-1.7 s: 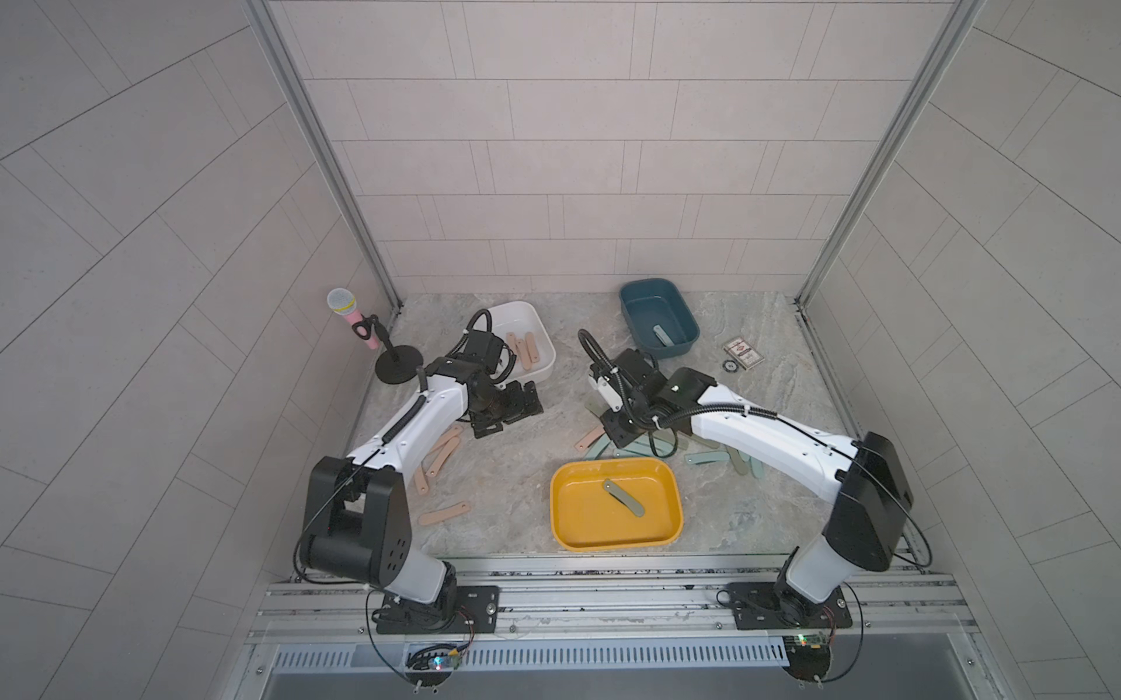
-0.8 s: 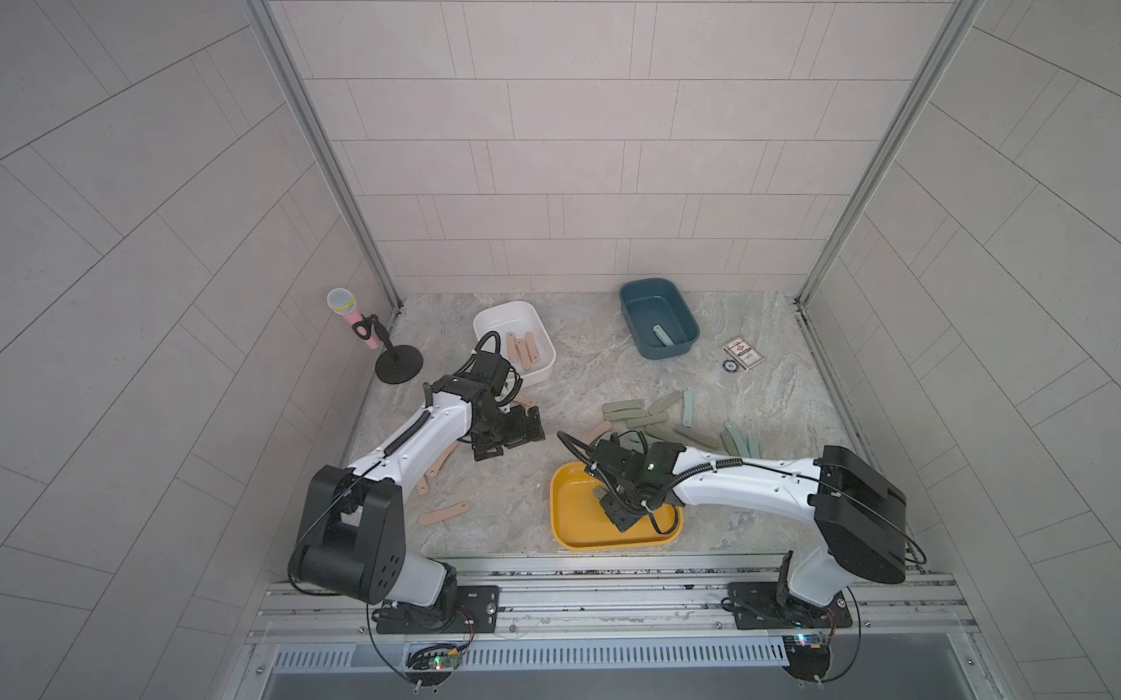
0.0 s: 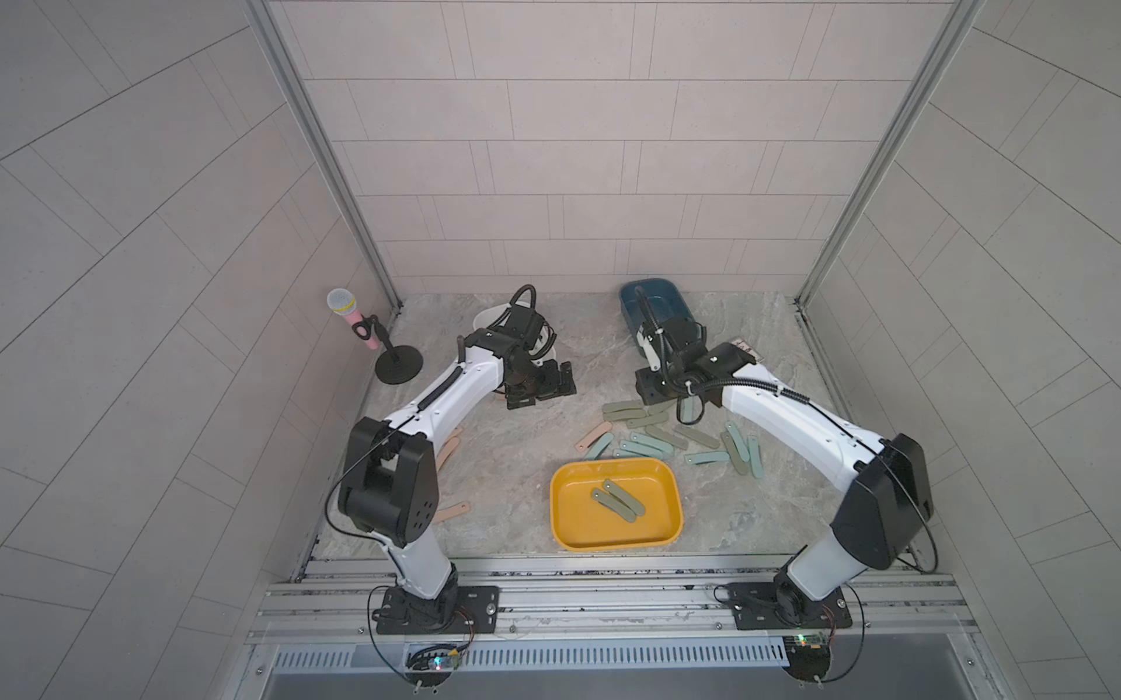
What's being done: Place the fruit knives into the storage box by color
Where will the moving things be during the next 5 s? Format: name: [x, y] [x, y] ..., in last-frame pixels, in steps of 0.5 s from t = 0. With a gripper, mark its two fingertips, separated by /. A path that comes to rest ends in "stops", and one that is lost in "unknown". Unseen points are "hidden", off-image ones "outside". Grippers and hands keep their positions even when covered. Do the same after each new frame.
mint fruit knife: [688, 408] [688, 408] [688, 408] [688, 408] [688, 408] [688, 408] [688, 408] [690, 408] [692, 408] [693, 388] [676, 353]
left gripper: [566, 367]/[571, 392] [569, 368]/[574, 393] [573, 369]/[577, 393] [574, 371]/[577, 397] [572, 374]/[575, 400] [577, 381]/[581, 407] [584, 386]/[587, 412] [585, 385]/[589, 411] [586, 382]/[589, 409] [589, 377]/[591, 403] [592, 369]/[594, 395]
right gripper: [643, 395]/[645, 376] [636, 375]/[639, 359] [630, 355]/[633, 343] [616, 353]/[621, 342] [616, 361]/[622, 350] [651, 385]/[664, 380] [681, 405]/[700, 405] [683, 401]/[698, 401] [687, 401]/[697, 401] [688, 381]/[698, 381] [672, 346]/[681, 346]

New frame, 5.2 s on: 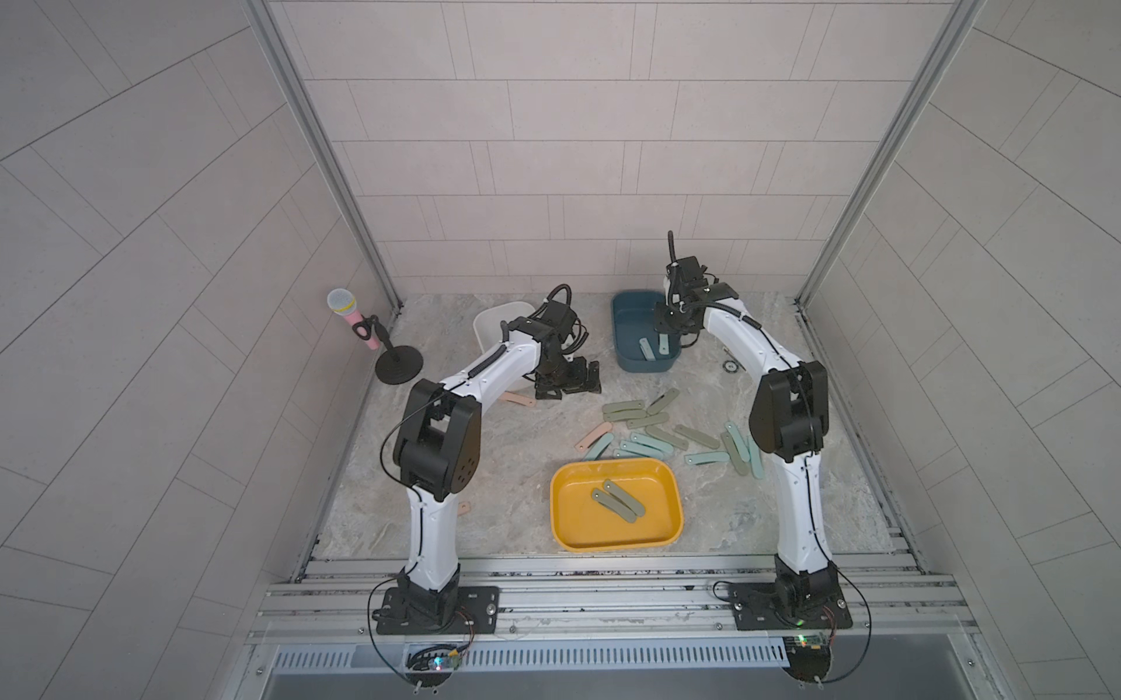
left gripper: [594, 366]/[595, 392] [594, 367]/[595, 392] [615, 378]/[609, 402] [624, 385]/[617, 408] [626, 385]/[618, 408] [626, 388]/[618, 408] [626, 391]/[617, 408] [620, 397]/[612, 409] [615, 400]/[608, 409] [611, 401]/[604, 410] [592, 422]/[585, 430]
right gripper: [660, 332]/[669, 332] [648, 334]/[659, 334] [657, 353]/[662, 338] [639, 397]/[646, 380] [643, 399]/[650, 379] [650, 398]/[658, 377] [655, 397]/[664, 376] stops

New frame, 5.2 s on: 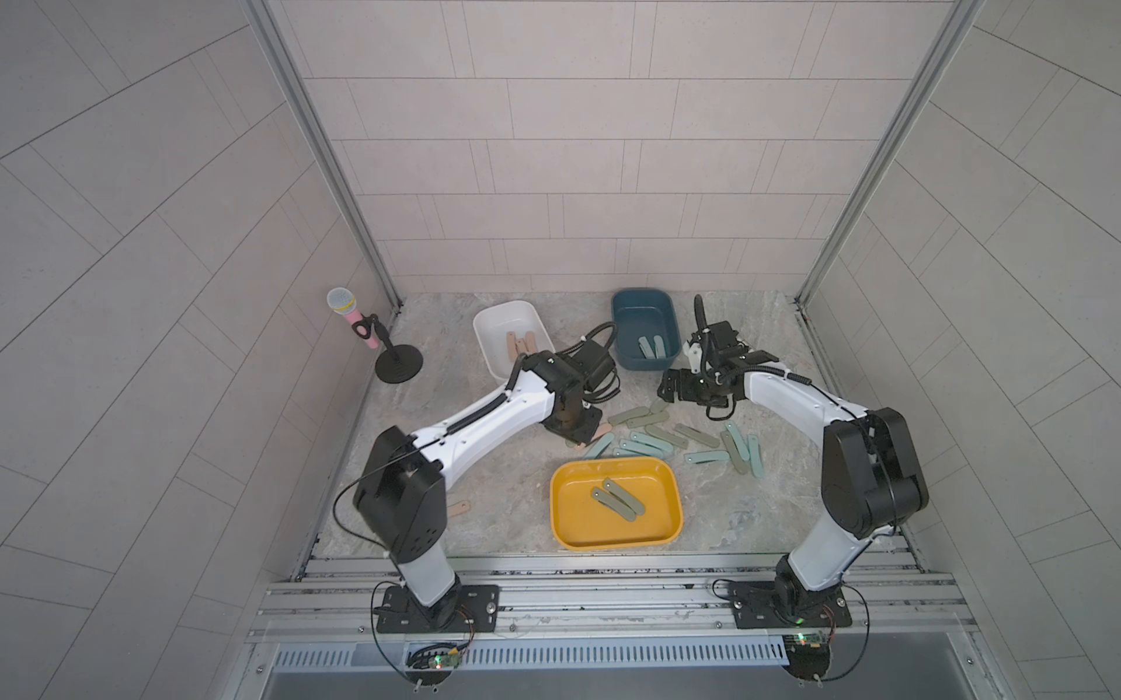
left gripper: [583, 432]/[576, 439] [592, 484]/[585, 491] [607, 482]/[598, 497] [619, 433]/[607, 460] [608, 419]/[600, 447] [602, 414]/[597, 442] stops

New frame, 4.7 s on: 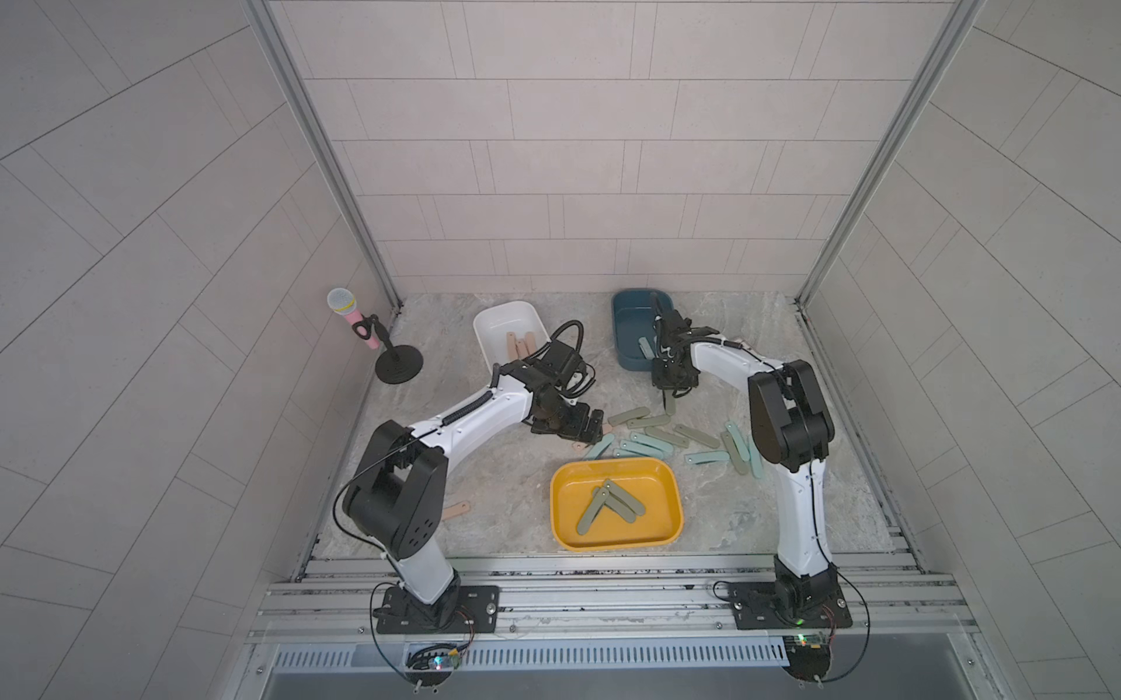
olive green fruit knife: [669, 402] [678, 394] [681, 395] [676, 404] [657, 494] [653, 502] stops
left gripper: [599, 413]/[594, 441] [597, 413]/[594, 441] [593, 409]/[589, 437] [585, 406]/[582, 434] [571, 418]/[567, 446] [572, 412]/[569, 440] [619, 413]/[609, 435] [636, 407]/[624, 428] stops
right gripper: [664, 392]/[674, 392] [671, 385]/[681, 385] [674, 386]/[684, 386] [669, 394]/[680, 394] [646, 486]/[657, 481] [639, 495]/[651, 489] [673, 449]/[676, 428] [683, 440]/[686, 416] stops

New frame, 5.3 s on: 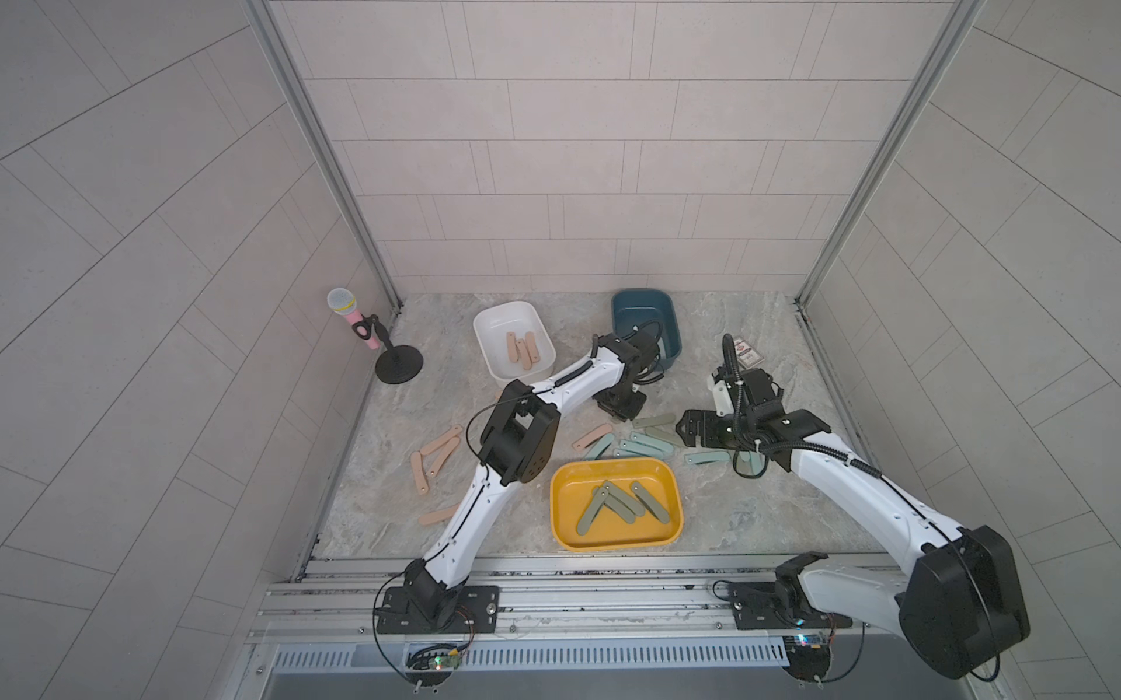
olive green fruit knife: [622, 411] [609, 418] hidden hidden hidden [604, 520] stops
left gripper: [629, 408]/[620, 416] [618, 415]/[609, 423] [595, 506]/[587, 514] [597, 508]/[589, 516] [599, 472]/[590, 487] [600, 436]/[591, 458] [611, 415]/[602, 440] [627, 405]/[619, 429] [643, 403]/[633, 421] stops
right gripper: [681, 439]/[687, 415] [683, 439]/[687, 415] [683, 437]/[688, 413] [669, 429]/[676, 404] [652, 421]/[660, 398] [634, 414]/[644, 393] [640, 405]/[651, 384] [661, 394]/[673, 373] [678, 398]/[691, 377] [686, 405]/[700, 384] [685, 404]/[699, 383]

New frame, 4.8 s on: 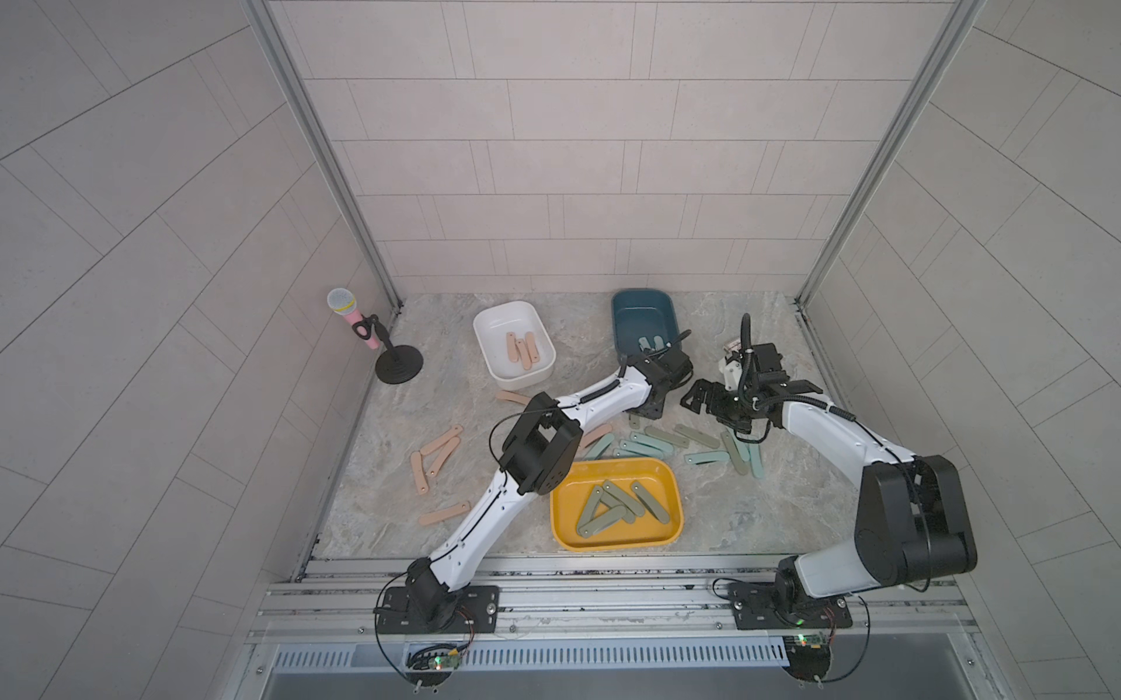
olive green fruit knife: [636, 416] [629, 409] [625, 401] [611, 460] [601, 500] [598, 525] stops
left gripper: [643, 408]/[636, 415] [636, 401]/[629, 408] [632, 392]/[625, 399] [620, 457]/[613, 464] [612, 494]/[605, 502] [618, 499]/[607, 517] [624, 457]/[610, 486] [611, 429]/[601, 460] stops
right gripper: [685, 404]/[699, 383] [685, 404]/[699, 383] [687, 404]/[701, 383] [694, 404]/[708, 383] [697, 417]/[710, 395] [702, 429]/[713, 407] [706, 440]/[712, 419] [694, 443]/[704, 432] [692, 440]/[702, 437] [690, 429]/[701, 428] [690, 426]/[701, 424]

